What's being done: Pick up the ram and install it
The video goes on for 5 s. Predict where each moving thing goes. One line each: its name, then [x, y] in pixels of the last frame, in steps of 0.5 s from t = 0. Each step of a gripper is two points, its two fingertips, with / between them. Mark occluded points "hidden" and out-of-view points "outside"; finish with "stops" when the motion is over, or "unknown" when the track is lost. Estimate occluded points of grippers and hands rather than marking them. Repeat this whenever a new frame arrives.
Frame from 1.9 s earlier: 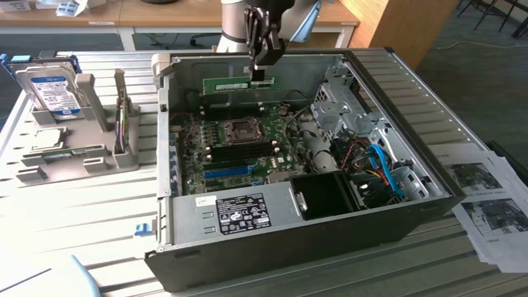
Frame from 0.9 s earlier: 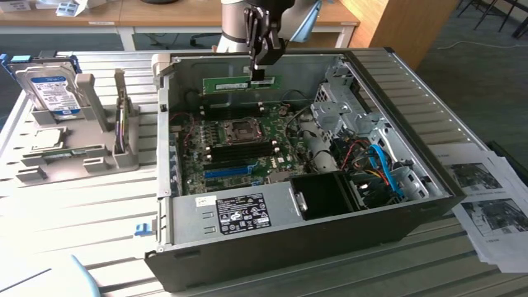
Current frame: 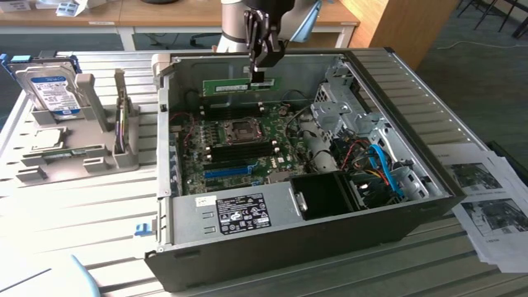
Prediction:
green RAM stick: [242, 87] [242, 87] [242, 88] [242, 89] [242, 90] [242, 92] [242, 93] [242, 94] [242, 97] stops
black robot gripper: [258, 83]/[257, 81] [258, 84]/[257, 82] [258, 85]/[257, 83] [258, 86]/[257, 83] [257, 87]/[257, 84] [257, 88]/[257, 86] [257, 89]/[257, 87] [257, 91]/[256, 89] [257, 92]/[256, 90] stops

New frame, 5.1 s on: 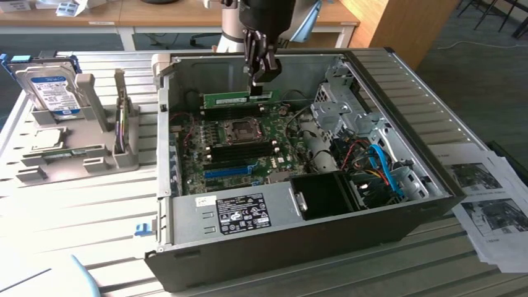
green RAM stick: [242, 100] [241, 102] [241, 104] [241, 105] [241, 107] [241, 109] [241, 111] [241, 113] [241, 115] [241, 117] [241, 120]
black robot gripper: [257, 96]/[256, 93] [256, 98]/[255, 95] [256, 100]/[255, 97] [256, 101]/[255, 99] [256, 103]/[255, 101] [256, 105]/[255, 103] [255, 107]/[254, 105] [255, 110]/[254, 107] [255, 111]/[254, 109] stops

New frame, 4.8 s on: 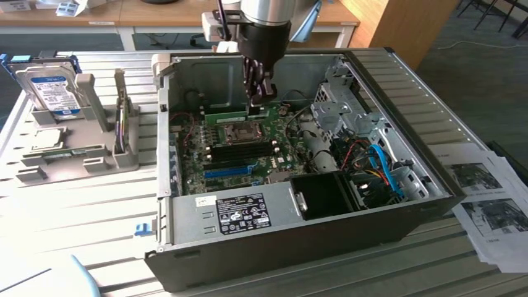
black robot gripper: [254, 115]/[253, 112] [254, 117]/[253, 114] [254, 119]/[253, 117] [254, 121]/[253, 119] [253, 123]/[253, 120] stops

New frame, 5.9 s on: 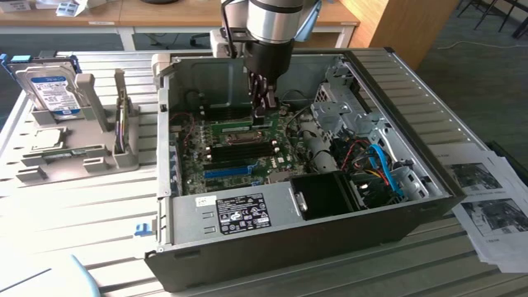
black robot gripper: [258, 125]/[257, 122] [258, 125]/[257, 123] [258, 126]/[257, 124] [258, 127]/[257, 124] [258, 128]/[257, 125] [258, 129]/[257, 127] [258, 130]/[257, 128] [258, 131]/[257, 129] stops

